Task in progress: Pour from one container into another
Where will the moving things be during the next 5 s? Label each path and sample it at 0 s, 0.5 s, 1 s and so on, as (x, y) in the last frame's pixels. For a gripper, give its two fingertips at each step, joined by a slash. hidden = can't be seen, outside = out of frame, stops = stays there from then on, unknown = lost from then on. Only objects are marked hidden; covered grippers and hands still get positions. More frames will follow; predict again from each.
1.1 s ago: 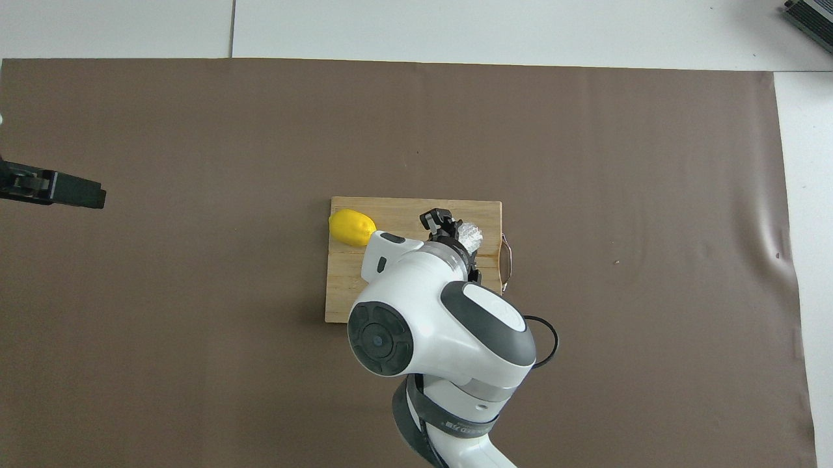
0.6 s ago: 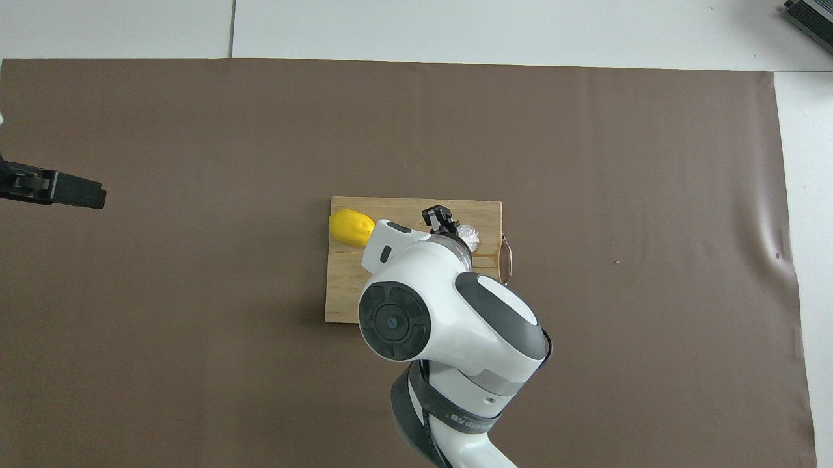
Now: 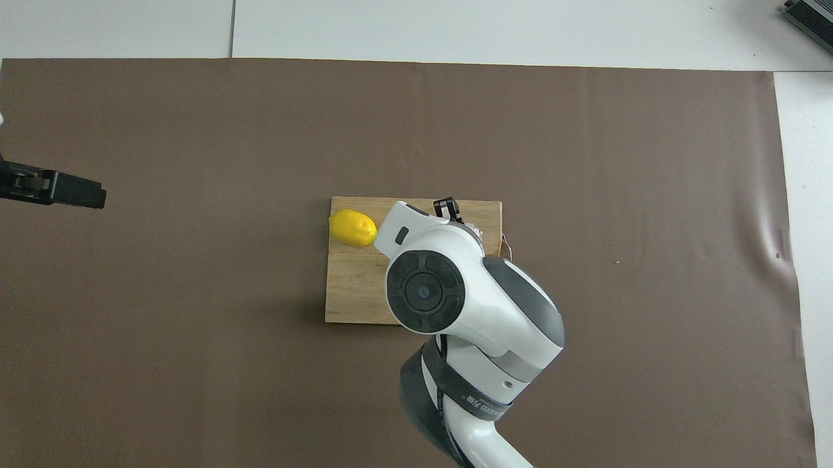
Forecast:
small clear glass cup: (465, 238) hidden hidden (448, 242) (462, 237) (519, 230) (577, 242) (606, 256) (616, 262) stops
robot's right gripper: (457, 223)/(464, 251) (465, 220)/(470, 249) (463, 223)/(466, 252) (461, 227)/(463, 256) (471, 221)/(472, 250) (520, 214)/(522, 242) (576, 228)/(579, 255) (604, 247)/(605, 272) (611, 250)/(611, 275) (613, 250)/(614, 276) (618, 239)/(619, 284)

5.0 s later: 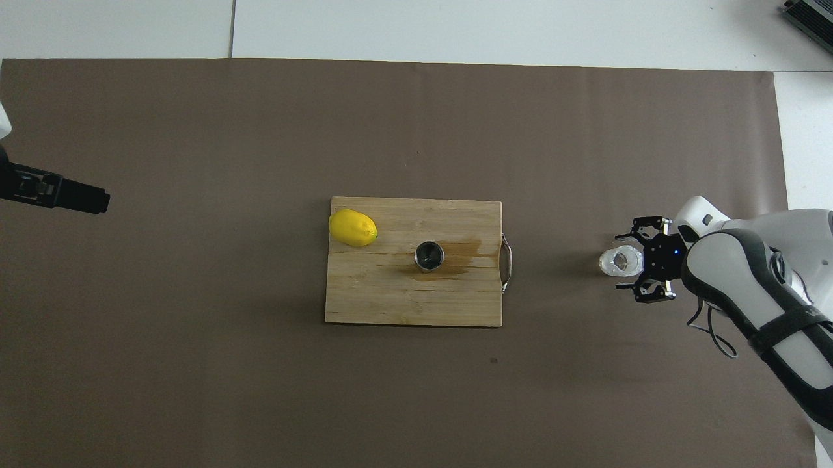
robot's right gripper: (618, 239)/(619, 284) (633, 225)/(632, 273) (620, 215)/(609, 265) (647, 200)/(609, 240) (689, 179)/(628, 195) (713, 203)/(646, 201) (722, 222)/(654, 218) (724, 229)/(656, 224) (726, 228)/(658, 223) (743, 228)/(675, 220) (744, 231)/(676, 223)

